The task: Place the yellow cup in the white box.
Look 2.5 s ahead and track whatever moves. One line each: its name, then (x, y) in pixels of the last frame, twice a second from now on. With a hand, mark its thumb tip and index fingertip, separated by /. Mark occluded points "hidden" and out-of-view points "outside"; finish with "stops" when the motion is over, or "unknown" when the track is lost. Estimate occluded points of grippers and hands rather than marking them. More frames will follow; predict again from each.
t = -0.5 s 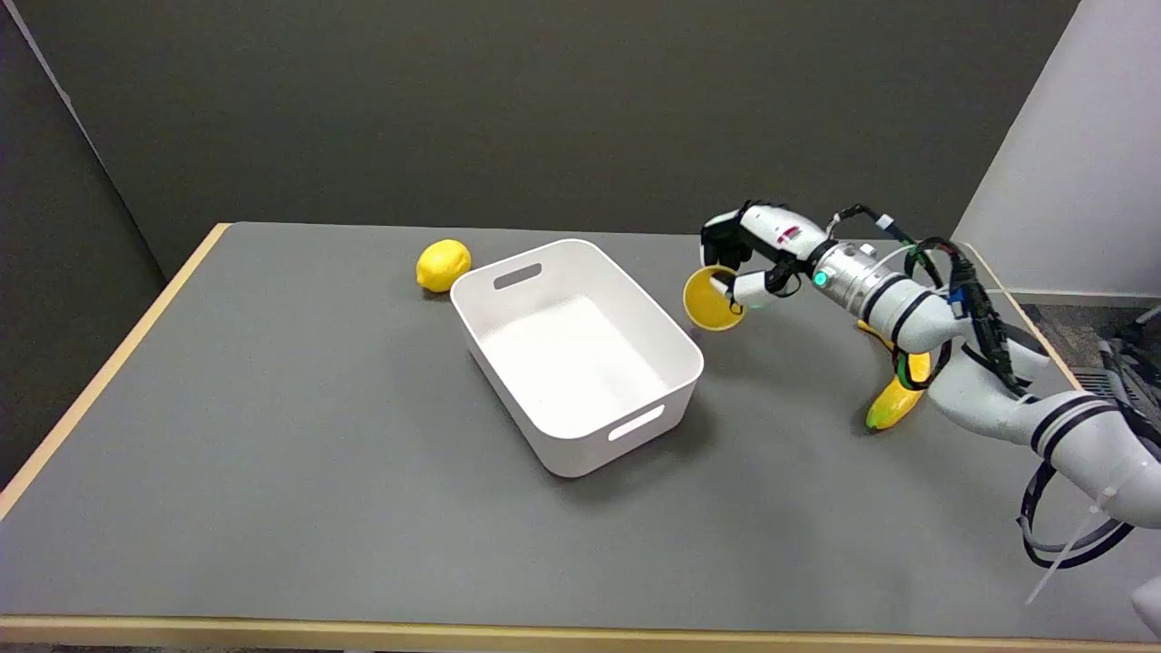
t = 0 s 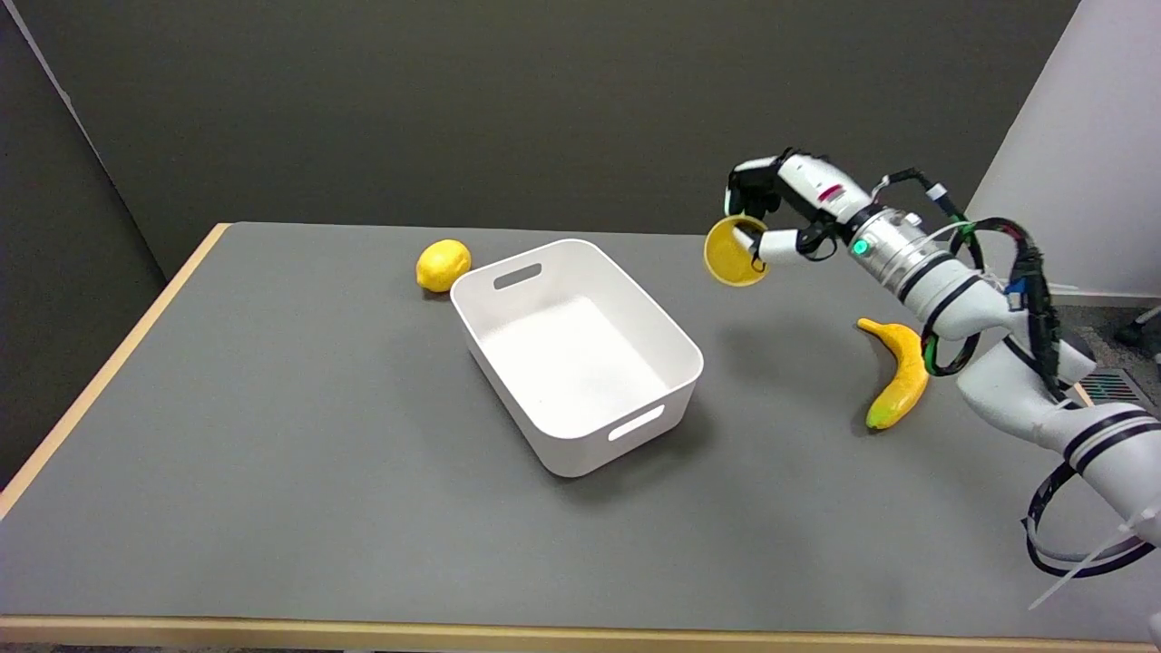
yellow cup: (735, 252) (691, 227) (599, 288) (558, 349) (563, 400) (573, 410)
five-fingered robot hand: (737, 232)/(731, 214) (695, 203)/(686, 183) (599, 263)/(591, 244) (550, 321)/(544, 287) (540, 348)/(531, 247) (542, 337)/(542, 225)

